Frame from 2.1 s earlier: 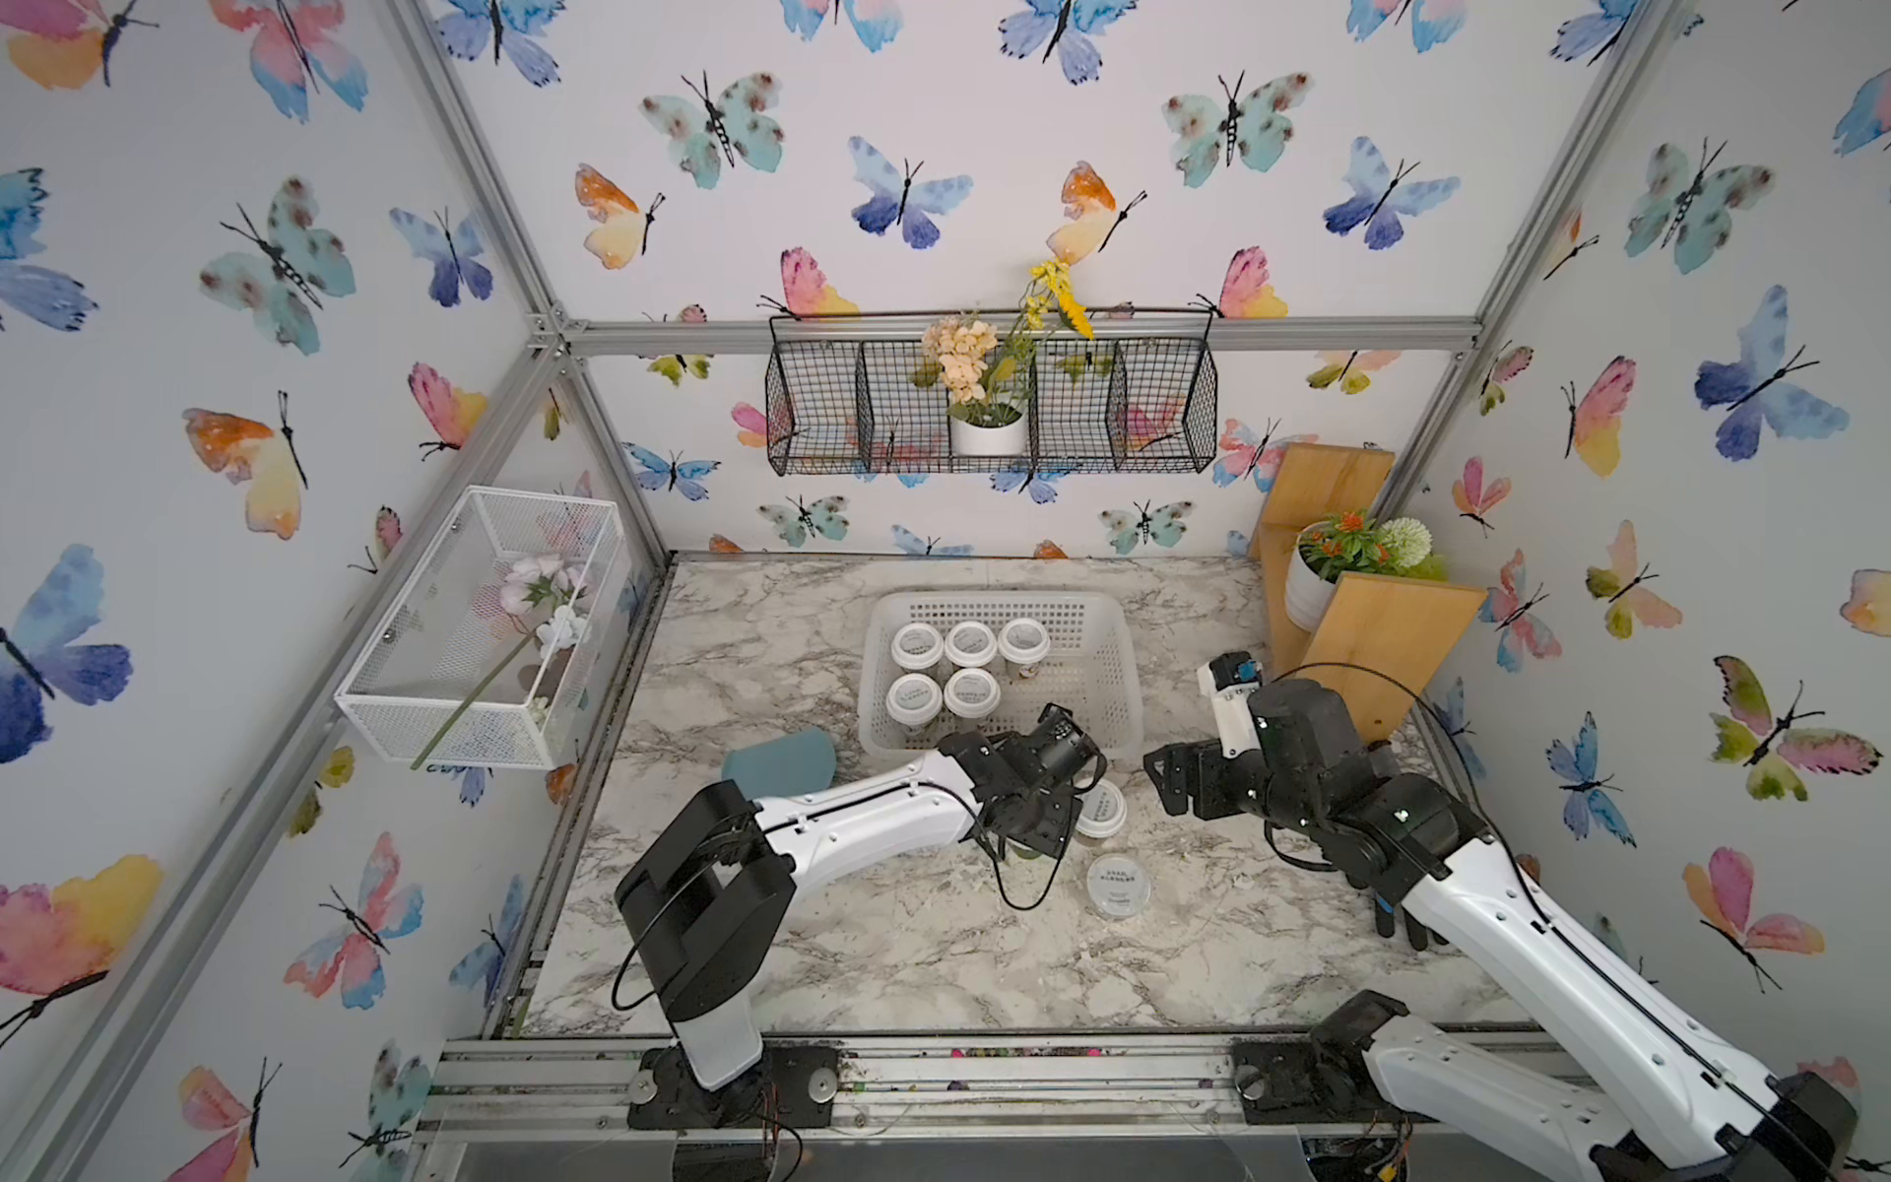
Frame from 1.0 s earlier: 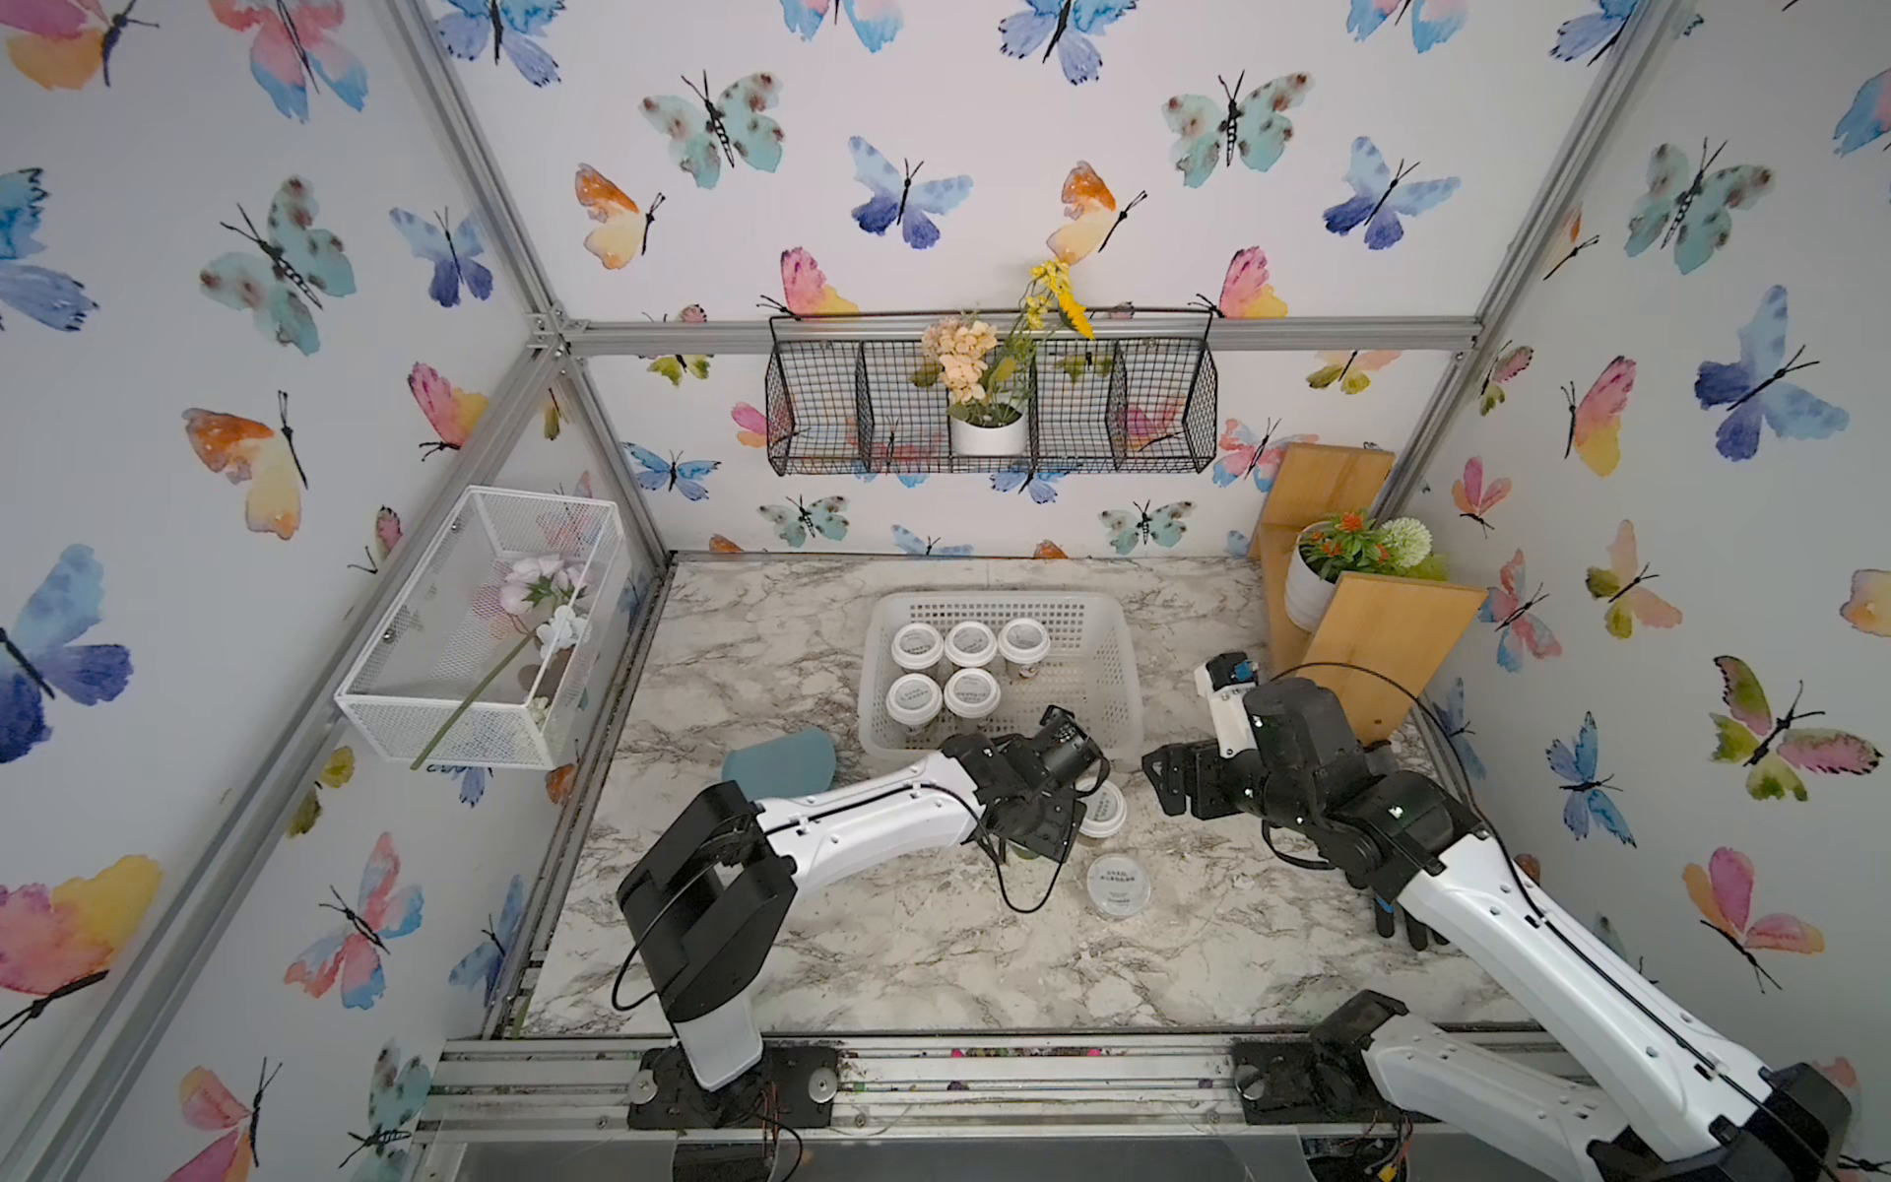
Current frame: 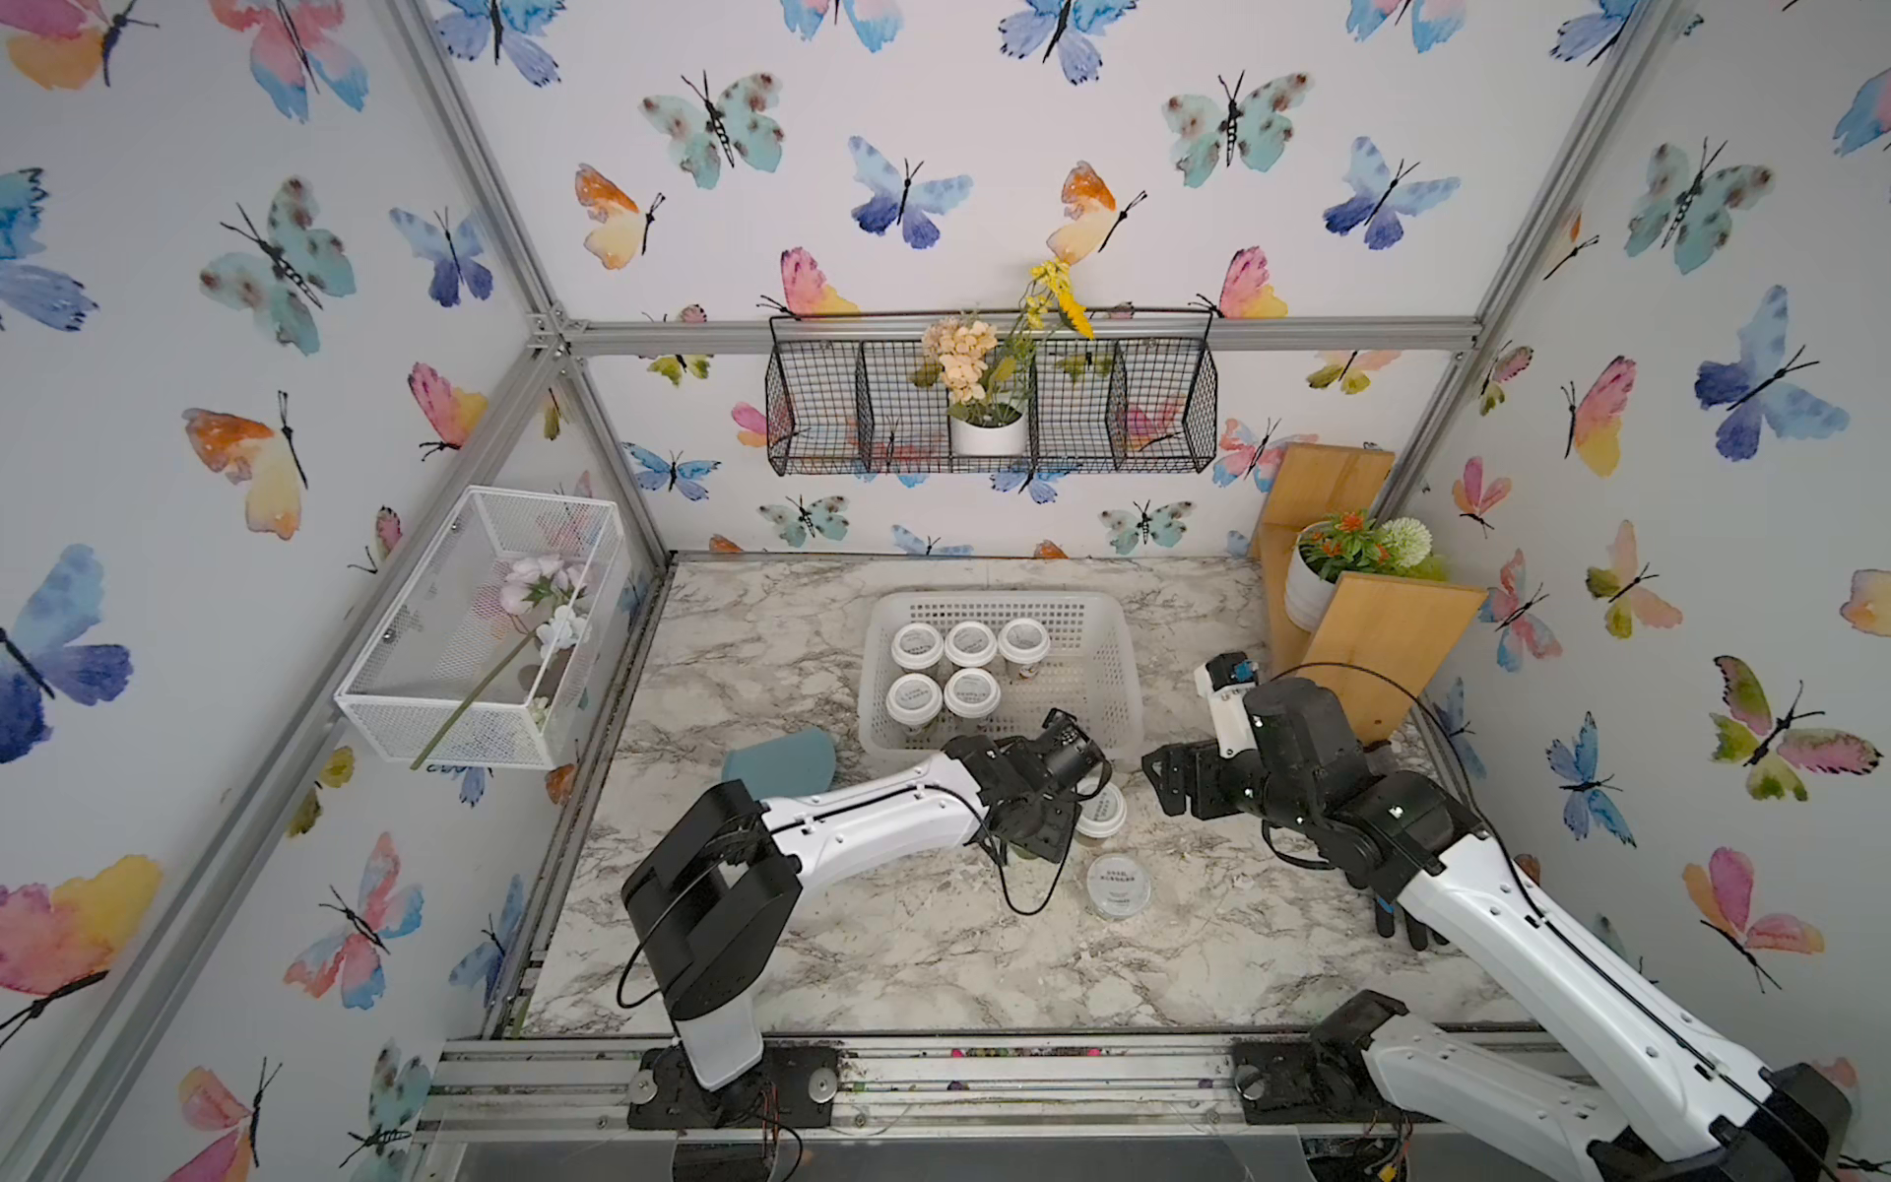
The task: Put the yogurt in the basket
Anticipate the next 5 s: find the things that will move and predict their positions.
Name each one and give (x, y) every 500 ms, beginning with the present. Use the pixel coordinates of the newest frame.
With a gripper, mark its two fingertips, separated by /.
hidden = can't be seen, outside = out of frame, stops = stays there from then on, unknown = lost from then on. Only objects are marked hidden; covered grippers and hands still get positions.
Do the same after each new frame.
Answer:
green yogurt cup with white lid: (1025, 839) (1028, 826) (1035, 788) (1037, 730) hidden hidden hidden hidden (1025, 706) stops
left gripper: (1002, 839)/(1055, 851) (1006, 825)/(1059, 838) (1014, 785)/(1067, 799) (1016, 727)/(1070, 739) (1003, 703)/(1056, 714) (996, 699)/(1049, 707) (999, 707)/(1052, 716) (1001, 708)/(1056, 718) (999, 703)/(1061, 715) (999, 703)/(1064, 715) (1008, 686)/(1043, 716)

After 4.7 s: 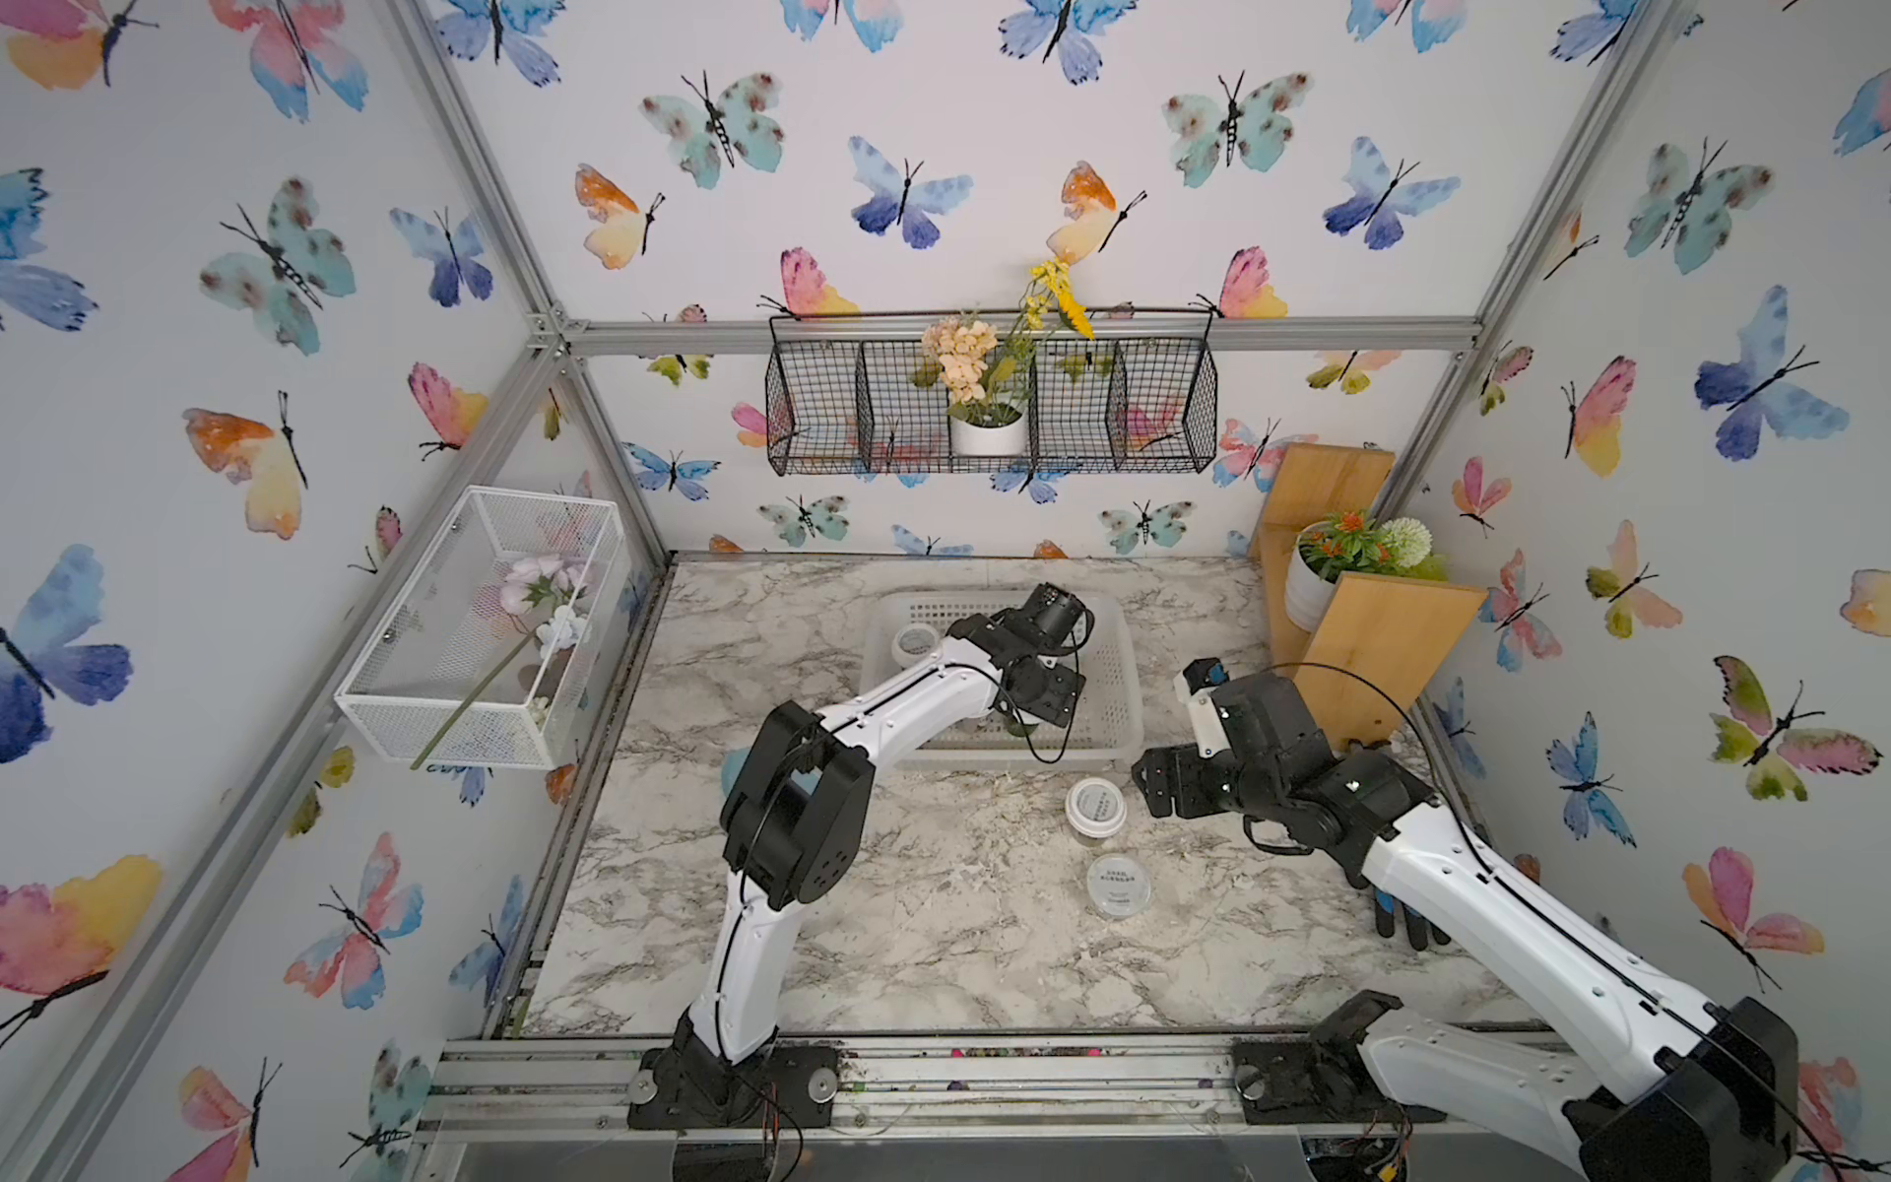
left gripper: (999, 703)/(1064, 715) (1016, 672)/(1026, 717) (942, 742)/(931, 804) (924, 767)/(910, 835) (916, 777)/(901, 848) stops
right gripper: (1135, 762)/(1152, 813) (1130, 765)/(1148, 815) (1129, 765)/(1146, 816) (1099, 732)/(1117, 780) (1047, 690)/(1059, 737) (1009, 669)/(1018, 716) stops

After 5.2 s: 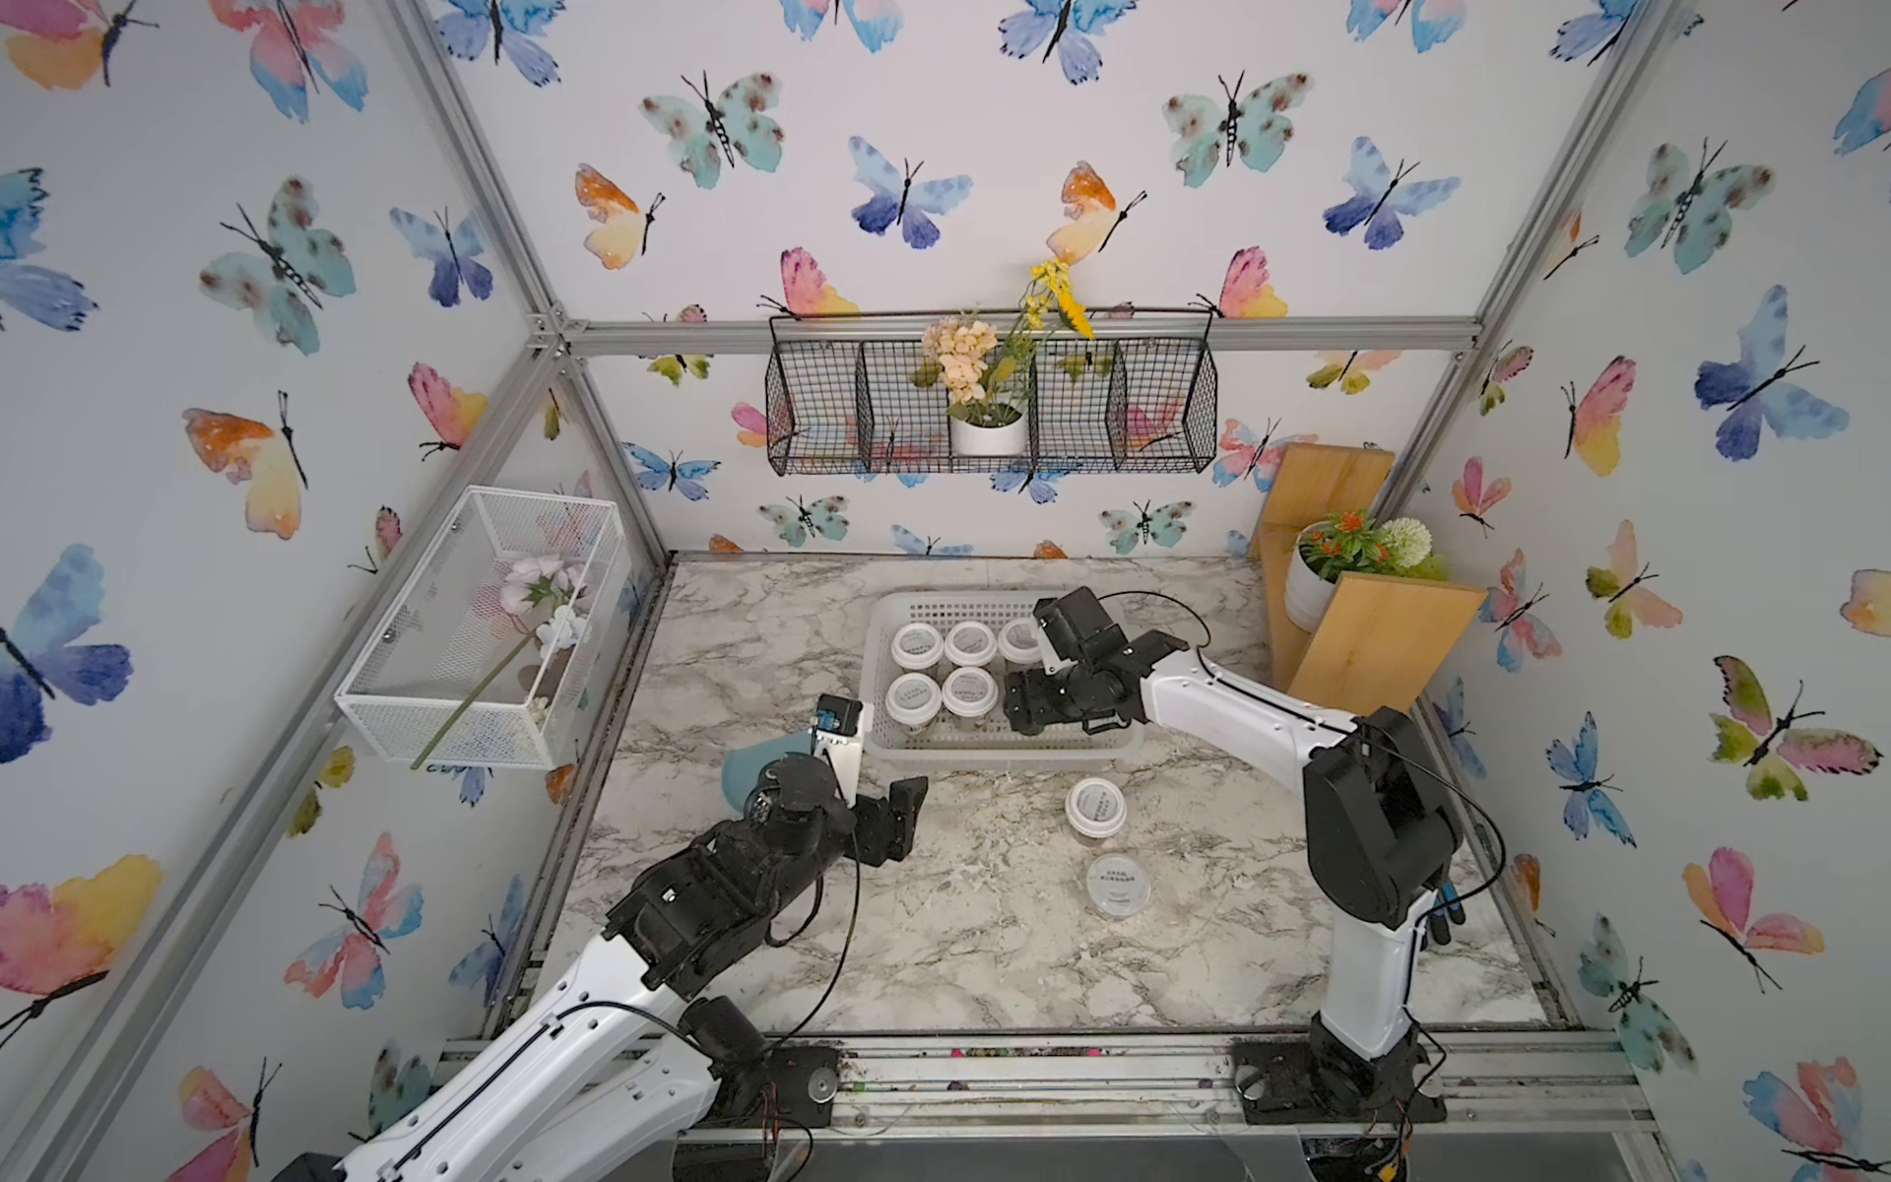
right gripper: (1004, 683)/(1016, 730) (999, 680)/(1011, 727) (996, 680)/(1008, 727) (999, 683)/(1013, 730) (1037, 698)/(1050, 749) (1088, 758)/(1105, 811) (1104, 785)/(1122, 838) (1093, 793)/(1111, 846) (1068, 793)/(1086, 846) stops

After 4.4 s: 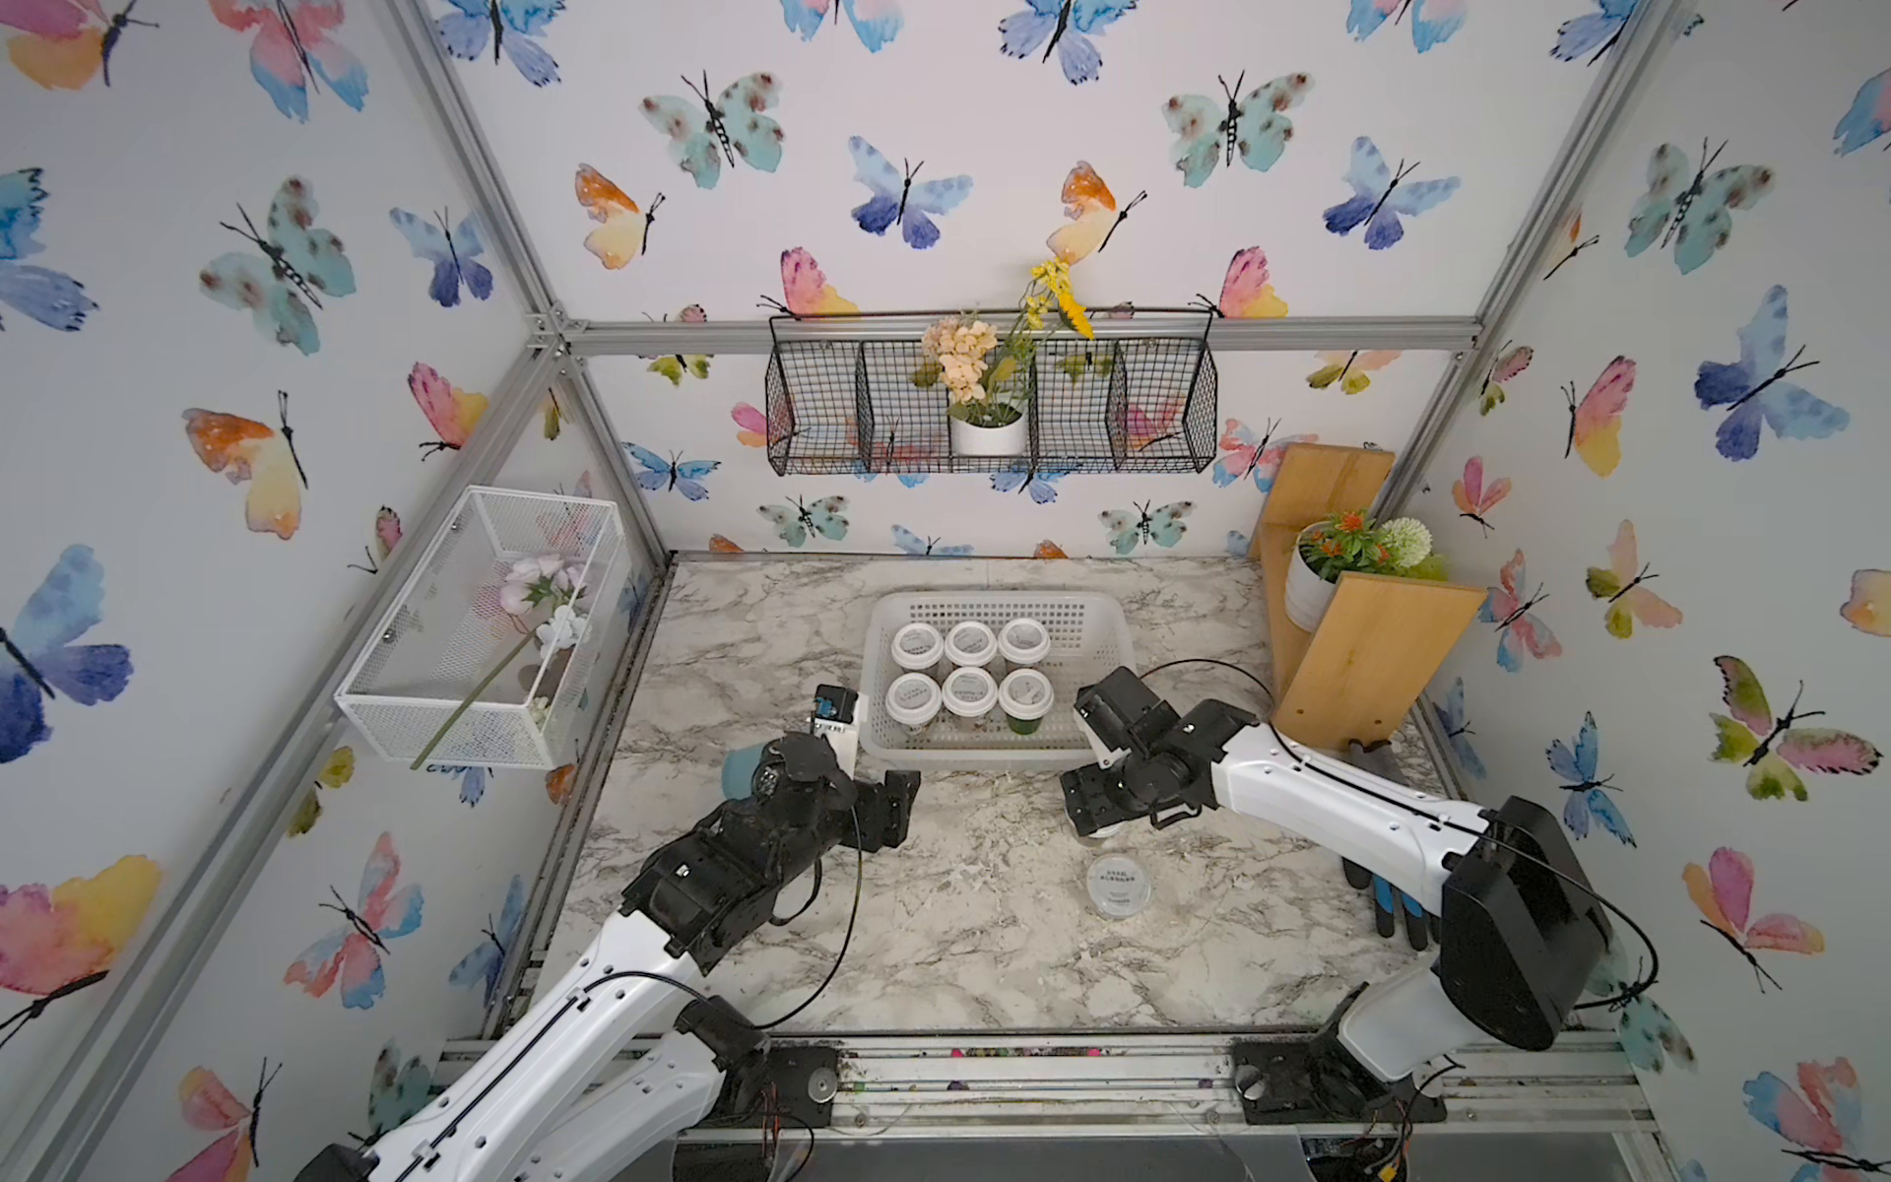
white yogurt cup: (1096, 807) (1096, 807) (1096, 807) (1096, 807) (1092, 805) (1085, 784) (1074, 748) (1068, 705) (1076, 664) (1084, 638) (1083, 626)
right gripper: (1064, 783)/(1081, 836) (1062, 784)/(1080, 836) (1060, 785)/(1079, 836) (1058, 786)/(1078, 836) (1057, 784)/(1078, 834) (1056, 761)/(1076, 809) (1047, 724)/(1068, 772) (1039, 682)/(1060, 729) (1048, 640)/(1065, 687) (1056, 615)/(1071, 662) (1053, 603)/(1068, 648)

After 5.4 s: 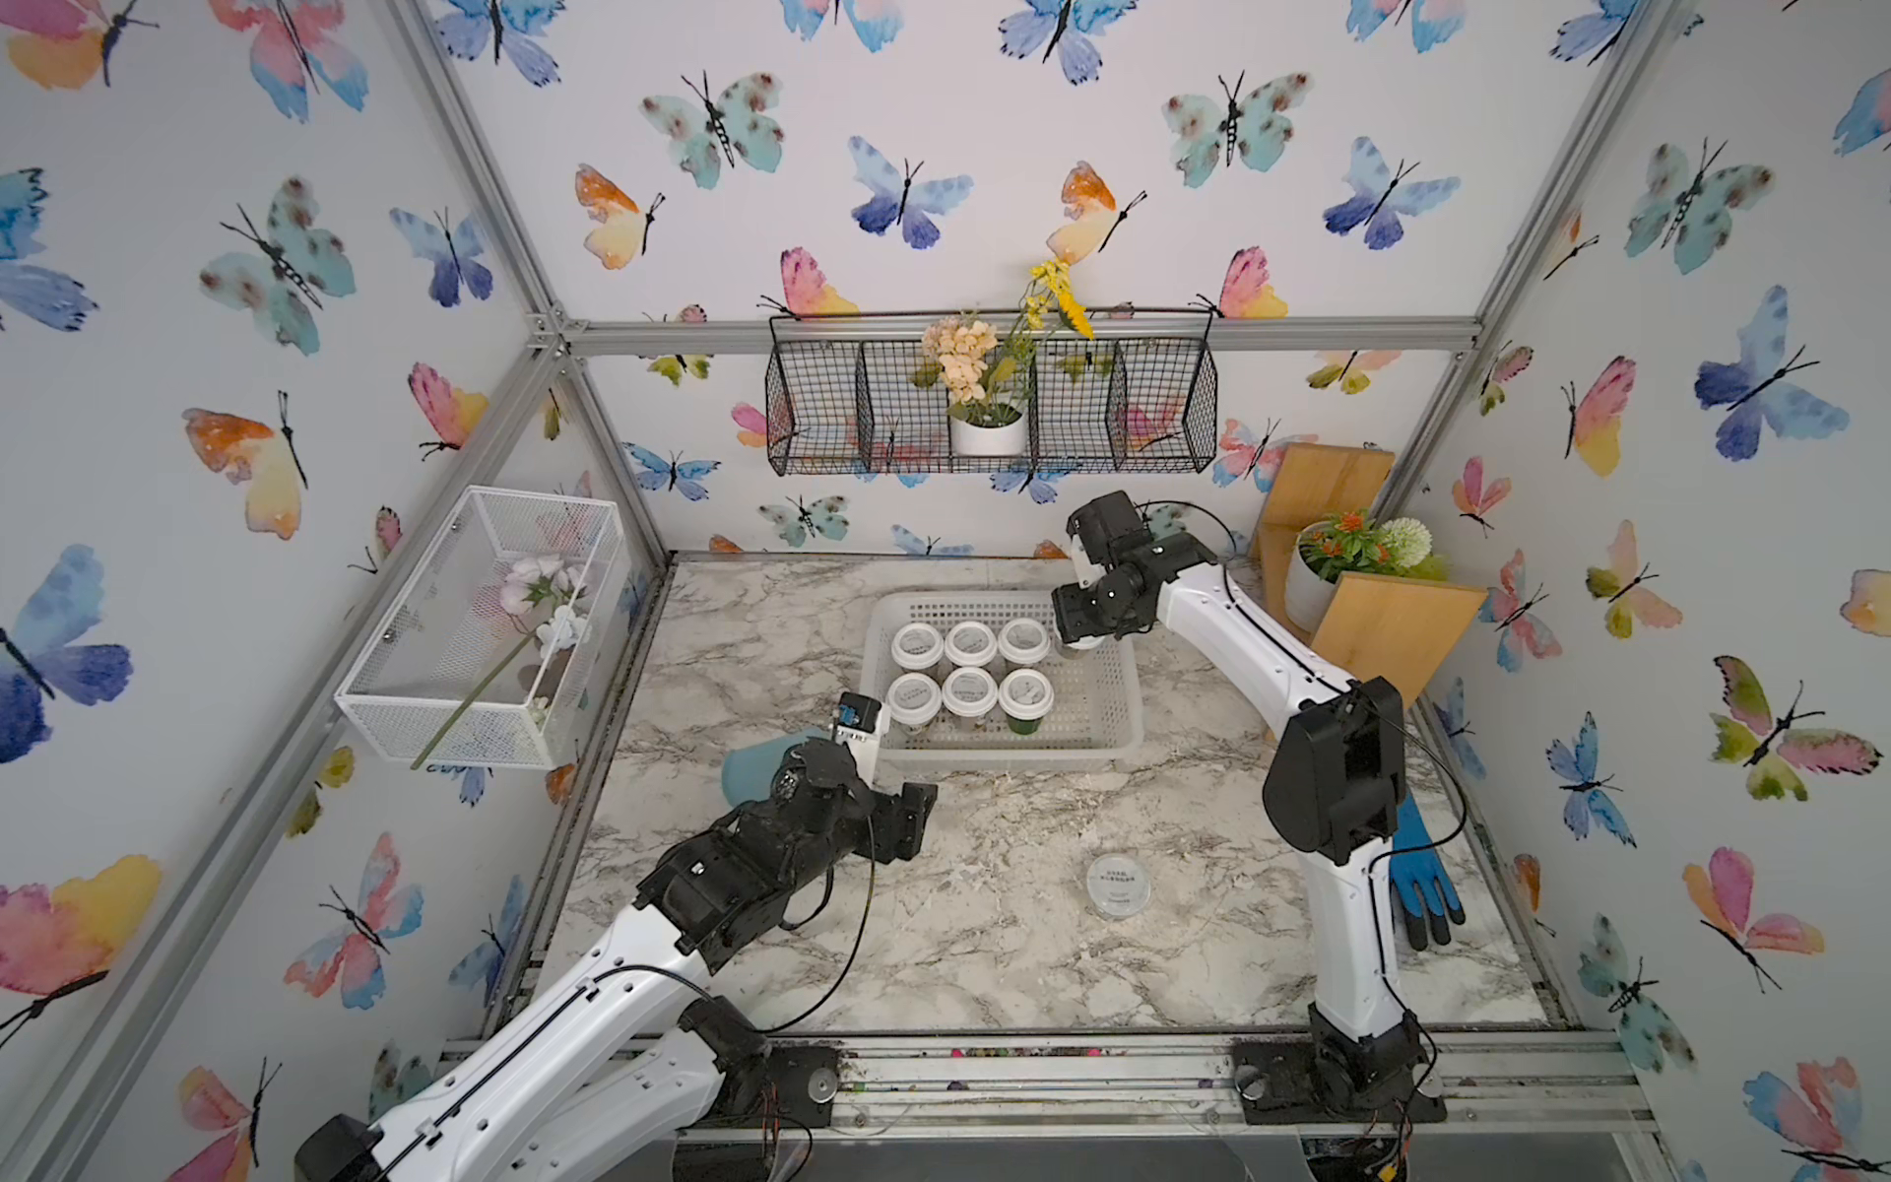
right gripper: (1055, 600)/(1067, 644) (1051, 604)/(1062, 648) (1046, 608)/(1058, 653) (1043, 612)/(1055, 657) (1044, 615)/(1055, 660) (1045, 619)/(1055, 663) (1050, 623)/(1059, 667) (1090, 645)/(1103, 691) (1116, 723)/(1135, 771) (1120, 759)/(1142, 806) (1108, 802)/(1133, 850)

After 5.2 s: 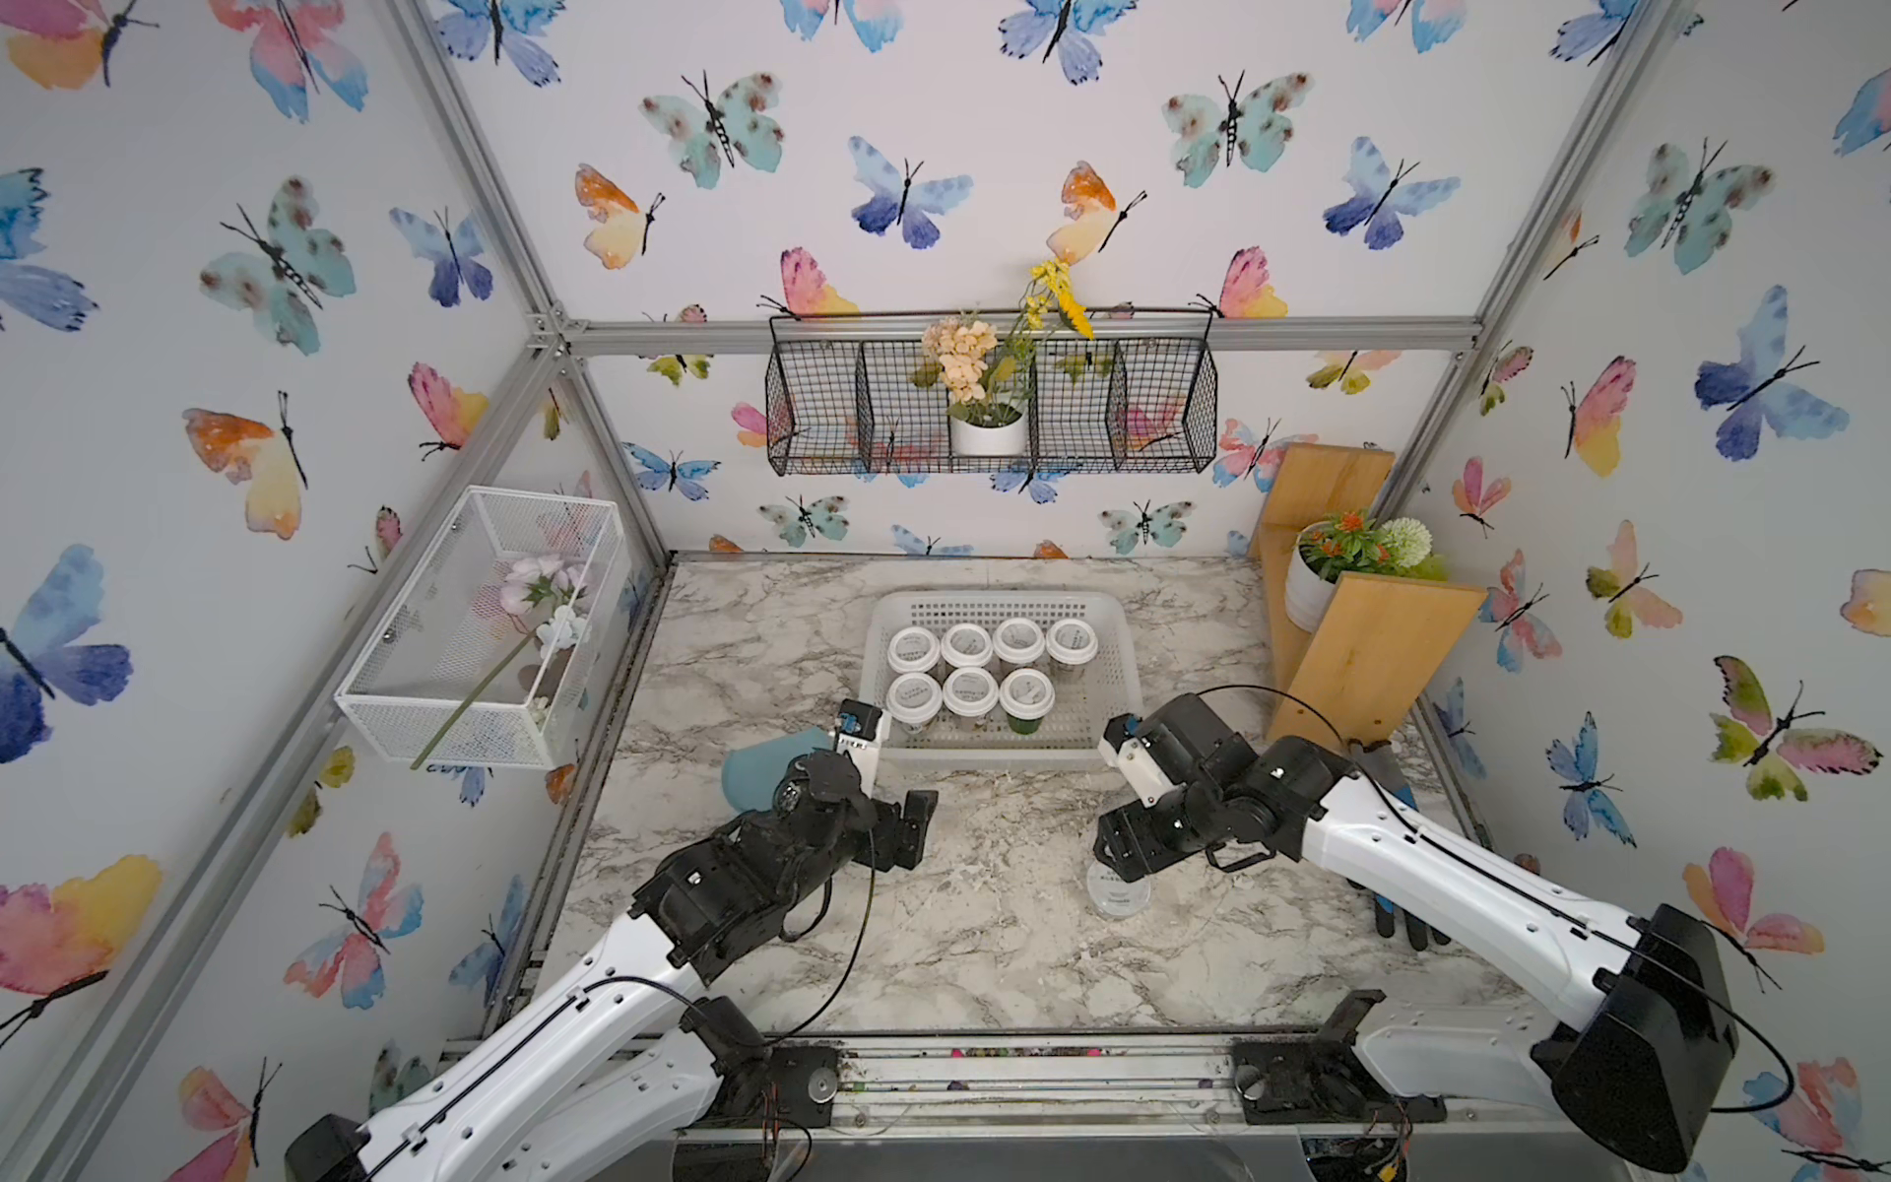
right gripper: (1096, 833)/(1123, 881) (1096, 851)/(1123, 901) (1093, 869)/(1120, 919) (1087, 872)/(1114, 922) (1087, 869)/(1114, 922) (1085, 871)/(1112, 924) (1085, 867)/(1112, 920) (1078, 859)/(1104, 912) stops

